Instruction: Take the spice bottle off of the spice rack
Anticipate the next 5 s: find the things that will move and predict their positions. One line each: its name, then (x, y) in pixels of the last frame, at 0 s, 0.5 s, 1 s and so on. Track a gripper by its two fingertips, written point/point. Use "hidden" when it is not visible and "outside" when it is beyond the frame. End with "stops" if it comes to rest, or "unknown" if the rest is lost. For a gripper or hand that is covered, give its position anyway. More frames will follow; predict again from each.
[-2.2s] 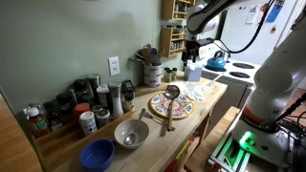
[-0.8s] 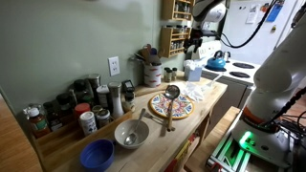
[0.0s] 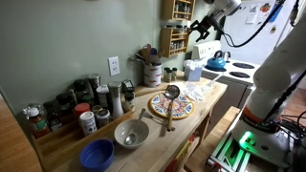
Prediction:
gripper: (196, 42)/(188, 35) (194, 42)/(187, 35) (193, 37)/(186, 29) (191, 34)/(186, 24) (187, 34)/(184, 24) (185, 34)/(181, 24) (183, 35)/(180, 26) (185, 35)/(181, 26) (187, 35)/(183, 26) (189, 36)/(184, 28) (191, 39)/(185, 31)

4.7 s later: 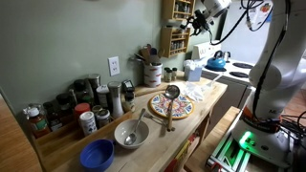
gripper: (190, 36)/(185, 28) (192, 38)/(186, 30) (193, 33)/(187, 25) (187, 34)/(182, 25) (185, 34)/(181, 25) (185, 35)/(180, 26) (185, 35)/(181, 26) (188, 35)/(183, 26) (193, 41)/(187, 34) (195, 44)/(188, 37) (199, 35)/(191, 29)

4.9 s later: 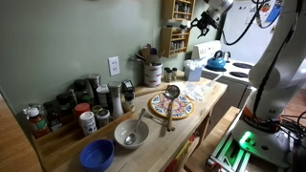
gripper: (197, 38)/(189, 32) (202, 28)/(193, 24) (196, 25)/(187, 22) (194, 24)/(186, 22) (189, 24)/(183, 23) (188, 26)/(182, 25) (185, 27)/(180, 26) stops

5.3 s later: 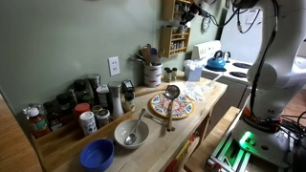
spice bottle with black cap: (181, 28) (183, 27) (186, 26) (189, 31) (187, 37) (185, 43) (184, 51) (183, 59) (181, 66) (180, 70) (180, 73)
gripper: (183, 25)/(180, 25) (187, 23)/(184, 22) (191, 21)/(188, 19) (193, 27)/(190, 26) (188, 35)/(185, 34) (188, 36)/(185, 35) (186, 47)/(184, 48) (183, 56)/(183, 56) (181, 62)/(181, 63) (181, 66)/(180, 68) (180, 69)/(180, 70)

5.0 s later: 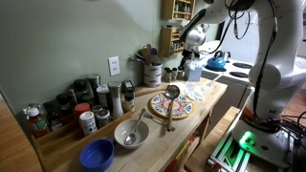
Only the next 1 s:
gripper: (180, 69)/(180, 70) (180, 68)/(179, 70) (182, 61)/(181, 63)

